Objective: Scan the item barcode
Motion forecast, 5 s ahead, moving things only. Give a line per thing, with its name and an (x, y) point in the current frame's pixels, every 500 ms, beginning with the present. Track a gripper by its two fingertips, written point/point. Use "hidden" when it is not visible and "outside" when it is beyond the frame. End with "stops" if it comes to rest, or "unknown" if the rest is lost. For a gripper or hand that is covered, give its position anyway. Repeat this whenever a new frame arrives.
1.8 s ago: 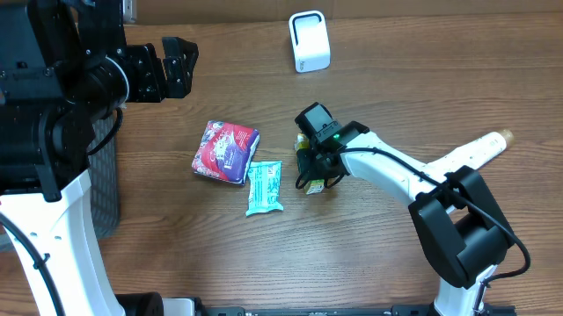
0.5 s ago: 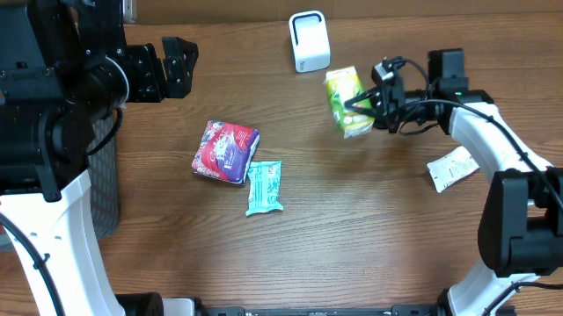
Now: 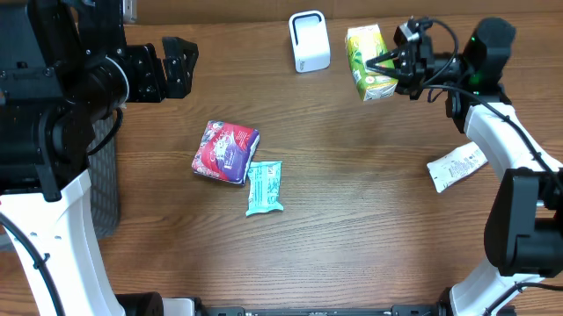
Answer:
green and yellow snack packet: (370, 62) (376, 54) (376, 53) (325, 76) (339, 112) (340, 57) (338, 13) (321, 15) (317, 20) (320, 28) (368, 56)
robot's right gripper: (366, 66)/(365, 69) (371, 58)/(370, 62) (371, 59)/(370, 62) (318, 87)/(318, 90) (335, 118)/(338, 119) (352, 67)/(357, 67) (334, 27)/(339, 27) (317, 34)/(322, 34) (315, 38)/(320, 38) (318, 49)/(323, 48) (345, 56)/(350, 55)

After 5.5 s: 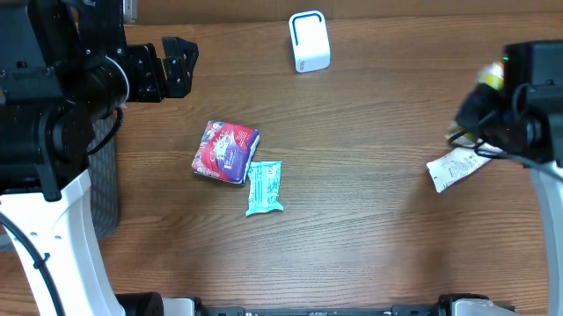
green and yellow snack packet: (476, 103) (476, 194) stops
teal wipes packet: (265, 188) (265, 188) (265, 188) (265, 188) (265, 188) (265, 188) (265, 188) (267, 190) (267, 191) (283, 189) (298, 187)
robot's right gripper: (473, 116)/(478, 119) (475, 195)/(479, 199) (465, 176)/(484, 196) (387, 116)/(409, 126) (295, 161)/(317, 164) (277, 174)/(298, 177) (267, 184)/(288, 187) (278, 202)/(288, 204) (281, 205)/(281, 205) (323, 173)/(323, 173) (333, 140)/(348, 142)

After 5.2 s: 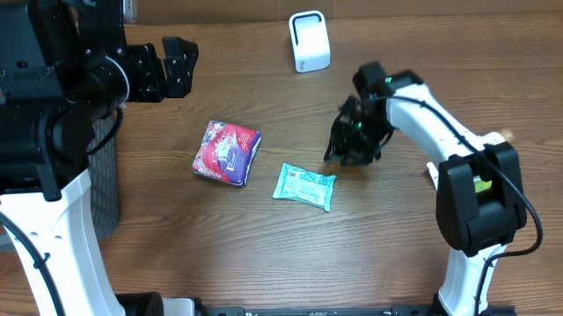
teal wipes packet: (304, 186) (302, 186) (294, 185) (295, 177) (312, 141) (329, 125) (348, 25) (334, 25) (321, 25) (315, 28) (309, 29)
robot's right gripper: (326, 162)/(340, 166) (320, 186)/(336, 191) (307, 188)/(316, 193) (315, 184)/(317, 185) (333, 142)/(334, 142) (351, 126)/(351, 126) (371, 35)/(371, 35) (354, 23)/(354, 23) (330, 21)/(330, 21) (325, 31)/(325, 31) (322, 32)/(322, 32)

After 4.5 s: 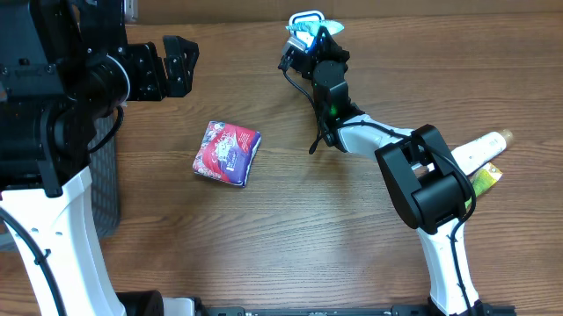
teal wipes packet: (315, 28) (309, 29) (302, 30) (355, 65) (448, 115) (471, 139) (456, 142) (442, 126) stops
robot's right gripper: (325, 31)/(325, 31) (322, 32)/(322, 32) (336, 22)/(336, 22) (370, 74)/(370, 74) (479, 134)/(479, 134) (477, 155)/(491, 179) (453, 111)/(475, 133) (346, 122)/(371, 136) (273, 142)/(300, 151) (232, 172)/(252, 172) (231, 182)/(253, 181)

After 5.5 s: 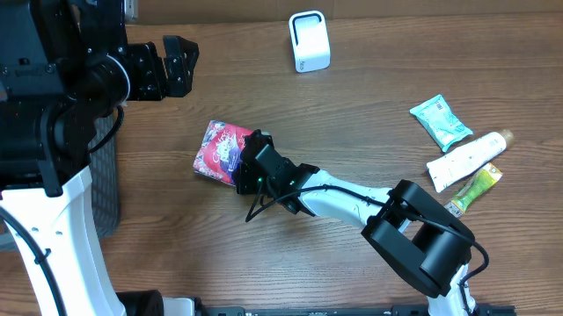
purple and red soft pack: (227, 154) (274, 164) (331, 179) (311, 166) (285, 205) (285, 205) (285, 205) (285, 205) (281, 206) stops
robot's right gripper: (238, 175)/(242, 174) (271, 162)/(271, 162) (340, 158)/(340, 158) (281, 175)/(291, 169) (262, 172)/(293, 160) (270, 187)/(294, 184) (252, 211)/(272, 207) (309, 168)/(340, 168) (282, 199)/(307, 194) (282, 193)/(306, 192) (289, 193)/(292, 193)

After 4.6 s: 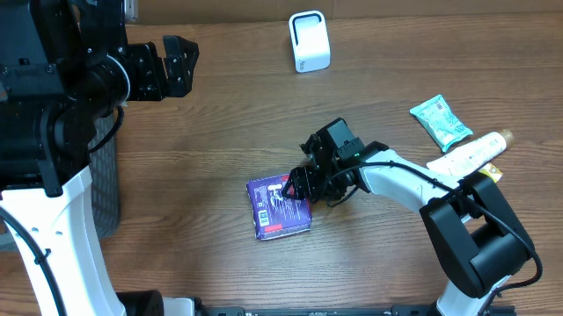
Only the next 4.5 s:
purple and red soft pack: (279, 207) (277, 204) (308, 150) (339, 86) (348, 25) (353, 15) (357, 5) hidden (319, 11) (318, 12)
robot's right gripper: (284, 195)/(307, 195) (292, 192)/(292, 192) (319, 150)/(319, 150) (358, 85)/(358, 85) (360, 38)/(360, 38) (343, 34)/(343, 34) outside outside outside (318, 14)/(318, 14)

